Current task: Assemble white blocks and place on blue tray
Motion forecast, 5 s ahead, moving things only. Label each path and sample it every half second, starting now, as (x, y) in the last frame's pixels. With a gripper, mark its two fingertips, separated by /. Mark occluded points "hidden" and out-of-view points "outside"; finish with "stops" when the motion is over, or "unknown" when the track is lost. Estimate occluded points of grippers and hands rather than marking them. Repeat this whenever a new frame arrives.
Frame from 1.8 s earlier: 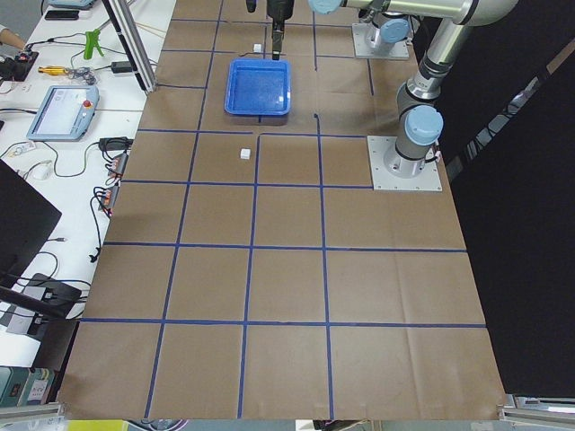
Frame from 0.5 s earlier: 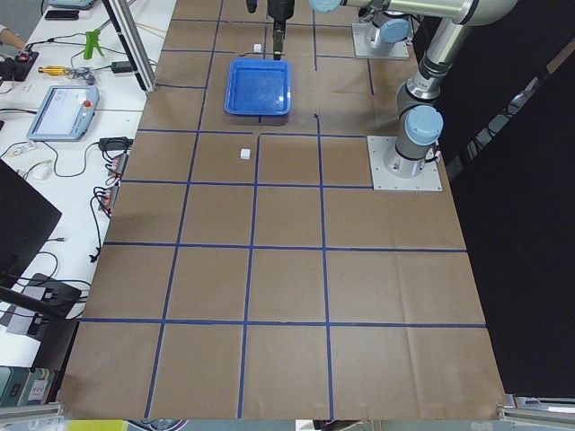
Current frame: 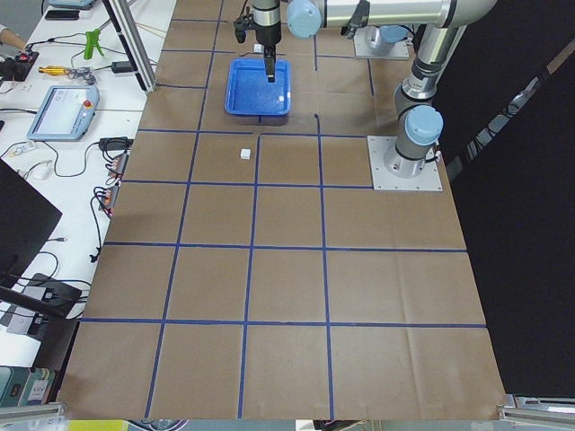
white block: (245, 154) (245, 154) (245, 154) (245, 153) (244, 151) (243, 148) (248, 118) (256, 103) (264, 92) stops
robot's left gripper: (272, 82)/(272, 65) (251, 119)/(251, 100) (239, 145)/(243, 127) (240, 157)/(245, 140) (243, 158)/(246, 147) (241, 151)/(243, 145) (243, 120)/(248, 115) (255, 98)/(263, 96) (261, 92)/(269, 92) (259, 94)/(267, 95) (257, 91)/(272, 92)
robot's right gripper: outside outside outside (264, 23)/(245, 22) (266, 39)/(247, 38) (268, 46)/(250, 45) (269, 46)/(251, 46) (268, 46)/(252, 46) (266, 48)/(253, 47) (263, 48)/(256, 48) (261, 46)/(255, 46)

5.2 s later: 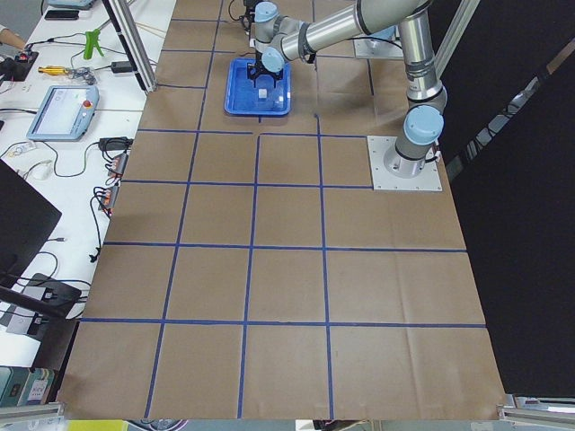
white block: (253, 42) (253, 52) (253, 62) (254, 71) (258, 77) (262, 83) (263, 86) stops
robot's left gripper: (256, 87)/(275, 87) (265, 72)/(284, 71) (271, 58)/(292, 53) (269, 54)/(288, 45) (266, 58)/(273, 43) (271, 59)/(268, 42) (274, 58)/(272, 41) stops
robot's right gripper: (259, 43)/(252, 43) (255, 36)/(248, 36) (256, 51)/(248, 51) (259, 73)/(252, 72) (264, 83)/(257, 82) (268, 86)/(261, 85) stops

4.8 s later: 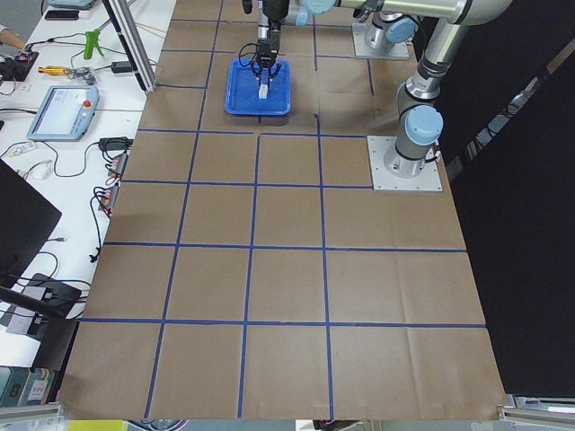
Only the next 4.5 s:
robot's right gripper: (268, 88)/(261, 88) (267, 88)/(260, 88) (267, 88)/(260, 87) (269, 88)/(258, 87) (270, 87)/(255, 85) (268, 77)/(249, 74) (272, 48)/(256, 42) (274, 9)/outside outside outside

